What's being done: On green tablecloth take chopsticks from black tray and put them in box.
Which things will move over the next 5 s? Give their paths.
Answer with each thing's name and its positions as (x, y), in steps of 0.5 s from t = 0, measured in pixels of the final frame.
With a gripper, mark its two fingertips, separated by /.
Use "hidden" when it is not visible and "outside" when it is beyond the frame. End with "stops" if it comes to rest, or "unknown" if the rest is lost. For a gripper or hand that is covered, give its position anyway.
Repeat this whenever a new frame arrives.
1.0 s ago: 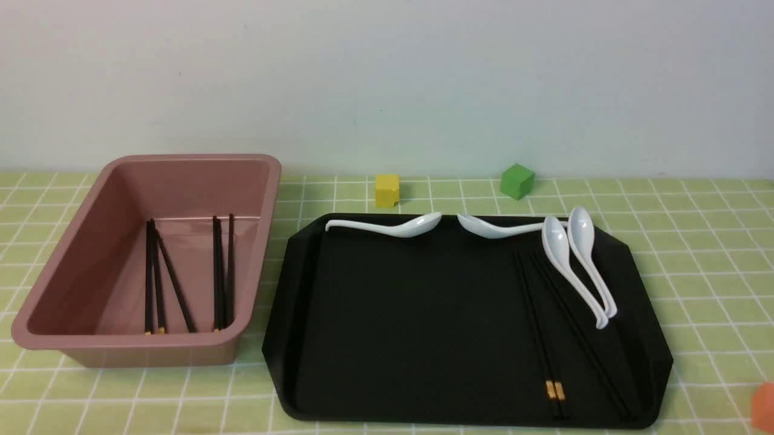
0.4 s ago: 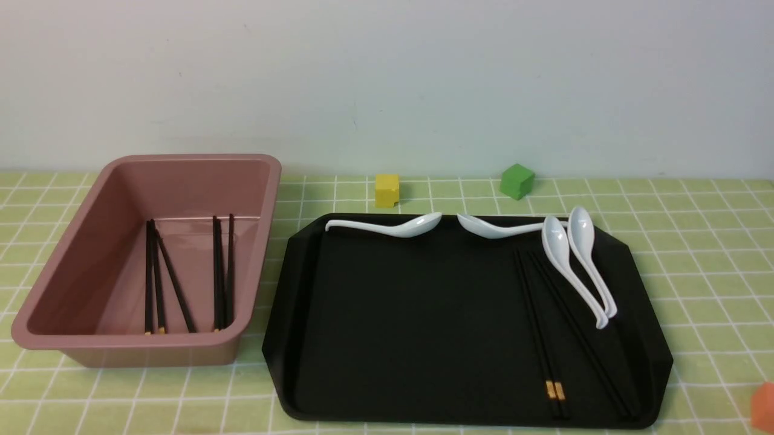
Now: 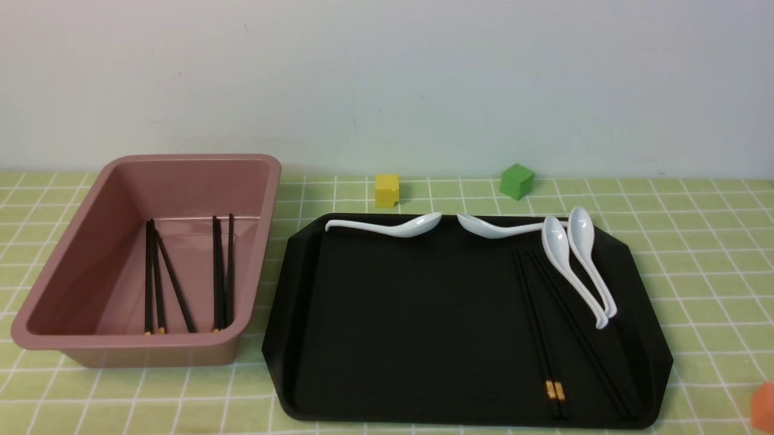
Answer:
pair of black chopsticks with gold bands: (539, 335) (539, 335) (539, 335) (539, 335) (539, 335) (527, 324) (464, 269) (402, 214) (319, 175) (152, 199) (186, 277)
robot's right gripper: outside outside outside outside (703, 427)/(706, 427) (570, 380)/(600, 376) (536, 385)/(569, 382) (548, 379)/(561, 378) (295, 216)/(308, 214) (178, 268)/(191, 264) (190, 245)/(211, 233)

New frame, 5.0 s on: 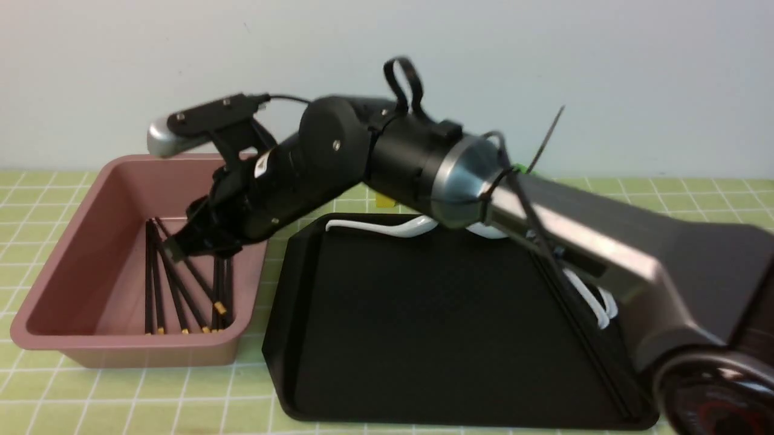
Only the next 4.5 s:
robot's right gripper: (190, 245)/(211, 233) (385, 77)/(392, 68) outside outside outside (767, 315)/(771, 311) outside outside outside outside

